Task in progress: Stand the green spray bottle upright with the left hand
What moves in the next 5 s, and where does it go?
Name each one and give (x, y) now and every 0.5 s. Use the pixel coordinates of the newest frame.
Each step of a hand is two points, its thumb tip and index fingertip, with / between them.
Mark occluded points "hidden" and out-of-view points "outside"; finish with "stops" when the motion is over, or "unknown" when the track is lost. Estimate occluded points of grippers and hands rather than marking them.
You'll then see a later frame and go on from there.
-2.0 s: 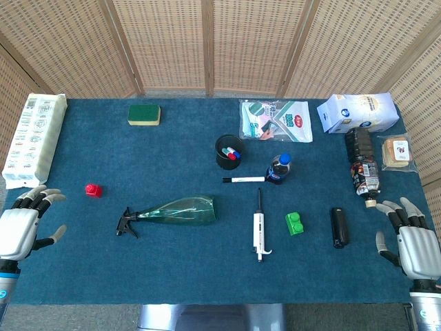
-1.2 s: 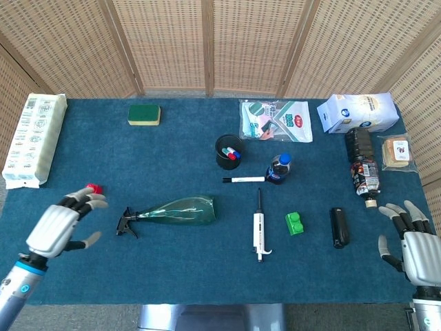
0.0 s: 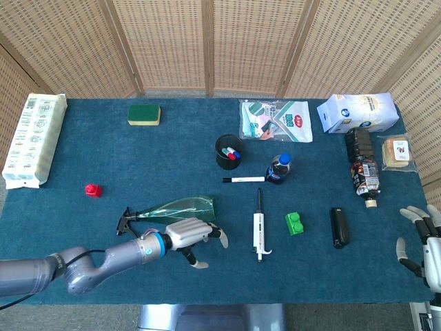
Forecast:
green spray bottle: (174, 212) (173, 210) (168, 202) stops
left robot hand: (207, 265)/(227, 246) (218, 248)/(234, 228) (208, 221)/(220, 199) (188, 199)/(198, 174) (170, 189)/(183, 159) (128, 192)/(155, 165) (130, 210)/(154, 189) (128, 214)/(152, 185) (136, 215)/(157, 177) (150, 214)/(169, 174) (156, 214)/(174, 174)
right robot hand: (400, 239)/(400, 211) (404, 241)/(405, 214) (404, 242)/(405, 214) (403, 242)/(404, 214) (399, 240)/(399, 212) (389, 237)/(388, 210) (384, 235)/(382, 207) (381, 234)/(380, 207) (386, 237)/(384, 209) (390, 238)/(388, 211) (391, 239)/(390, 212)

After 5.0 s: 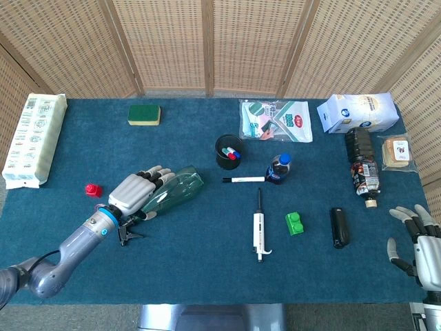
green spray bottle: (167, 199) (167, 199) (165, 198) (160, 191) (141, 188) (145, 182) (154, 185) stops
left robot hand: (156, 214)/(174, 174) (171, 210)/(185, 170) (174, 206)/(185, 168) (169, 198)/(172, 160) (151, 189)/(142, 154) (156, 177)/(139, 148) (161, 178)/(146, 148) (158, 176)/(151, 141) (146, 190)/(160, 153) (133, 204)/(157, 176) (130, 201)/(153, 182)
right robot hand: (391, 239)/(390, 212) (398, 241)/(398, 214) (401, 243)/(402, 215) (402, 244)/(403, 216) (396, 243)/(395, 217) (396, 244)/(396, 217) (399, 245)/(399, 217) (399, 245)/(399, 217) (396, 243)/(395, 215) (389, 241)/(389, 213) (386, 241)/(385, 212)

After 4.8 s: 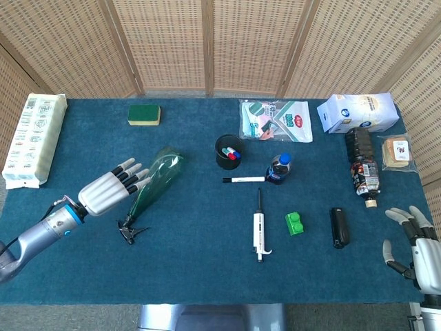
green spray bottle: (156, 185) (156, 185) (156, 185) (159, 184) (168, 181) (174, 178) stops
left robot hand: (129, 199)/(150, 180) (132, 204)/(156, 185) (135, 208)/(162, 190) (146, 210)/(172, 195) (158, 209)/(185, 191) (165, 208)/(197, 186) (164, 211)/(200, 187) (163, 213)/(196, 194) (169, 212)/(197, 198) (172, 212)/(194, 201) (177, 211)/(193, 203)
right robot hand: (386, 241)/(386, 212) (385, 241)/(385, 212) (385, 241)/(384, 212) (386, 242)/(386, 213) (392, 244)/(393, 215) (396, 246)/(397, 217) (396, 247)/(398, 217) (397, 246)/(399, 217) (402, 246)/(404, 217) (405, 246)/(408, 217) (410, 247)/(414, 217)

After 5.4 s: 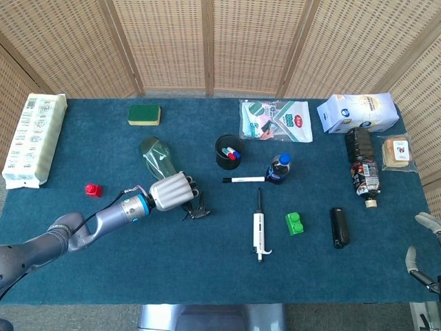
green spray bottle: (168, 172) (167, 161) (163, 157) (158, 164) (160, 172) (163, 175) stops
left robot hand: (185, 205)/(195, 195) (176, 180)/(185, 163) (166, 170)/(163, 152) (157, 169)/(146, 153) (154, 171)/(143, 158) (159, 177)/(152, 161) (162, 182)/(160, 158) (158, 183)/(155, 151) (151, 187)/(146, 150) (131, 195)/(124, 149) (86, 218)/(78, 170)
right robot hand: (411, 247)/(416, 217) (408, 246)/(411, 216) (404, 246)/(407, 216) (400, 245)/(403, 216) (400, 245)/(403, 216) (403, 247)/(405, 217) (404, 247)/(407, 218) (404, 247)/(408, 217) (404, 245)/(407, 216) (400, 240)/(402, 210) (388, 227)/(387, 198)

